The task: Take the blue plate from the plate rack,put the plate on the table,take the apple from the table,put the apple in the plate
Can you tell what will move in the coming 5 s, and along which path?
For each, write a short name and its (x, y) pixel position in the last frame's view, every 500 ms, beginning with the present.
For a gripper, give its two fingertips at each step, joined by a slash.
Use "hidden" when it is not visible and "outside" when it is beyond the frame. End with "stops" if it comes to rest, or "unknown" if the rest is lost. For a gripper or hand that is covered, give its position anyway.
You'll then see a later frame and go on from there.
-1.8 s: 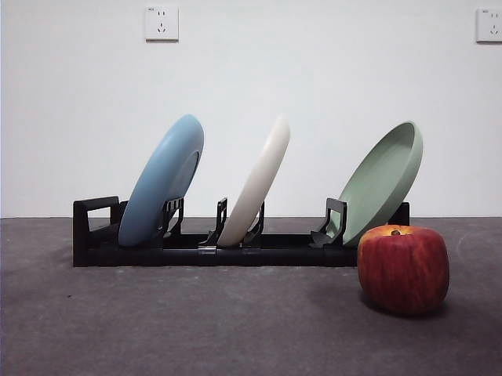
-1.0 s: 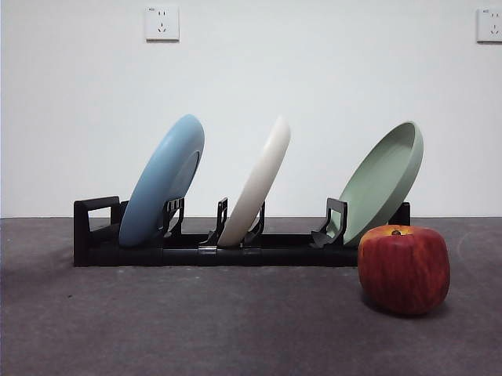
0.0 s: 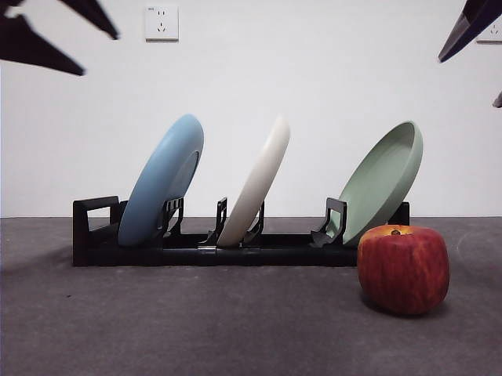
blue plate: (162, 180) (162, 180) (161, 180) (141, 58) hidden (137, 198) (181, 300) (186, 309) stops
red apple: (403, 269) (403, 269) (403, 269) (403, 269) (403, 269) (403, 269) (403, 269) (403, 269) (403, 269) (404, 269) (395, 254)
left gripper: (83, 73)/(118, 37) (166, 115)/(199, 96) (180, 123)/(197, 126) outside outside (192, 186)/(204, 183) (224, 339)/(238, 330) (247, 273)/(260, 272) outside outside outside
right gripper: (440, 61)/(494, 106) (442, 64)/(497, 109) (442, 64)/(497, 109) (442, 64)/(497, 108) (442, 64)/(497, 108) (442, 64)/(497, 108) (442, 64)/(497, 108) (440, 63)/(497, 110) (379, 174)/(454, 190) (355, 260)/(436, 251) (349, 271)/(428, 250)

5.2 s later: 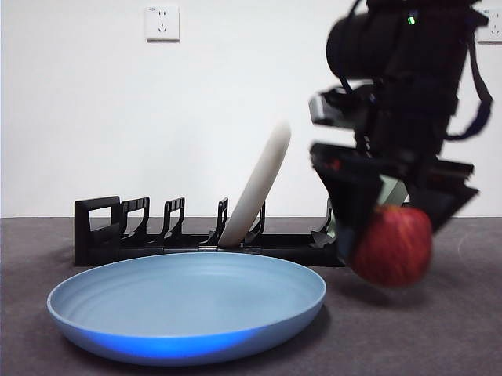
red apple: (389, 245) (277, 197) (227, 229) (217, 266) (212, 267) stops
right gripper: (345, 262)/(424, 240) (230, 206)/(310, 198) (179, 240)/(263, 227) (166, 258)/(257, 247) (208, 122)/(290, 124) (309, 28)/(369, 0) outside (464, 11)/(500, 27) stops

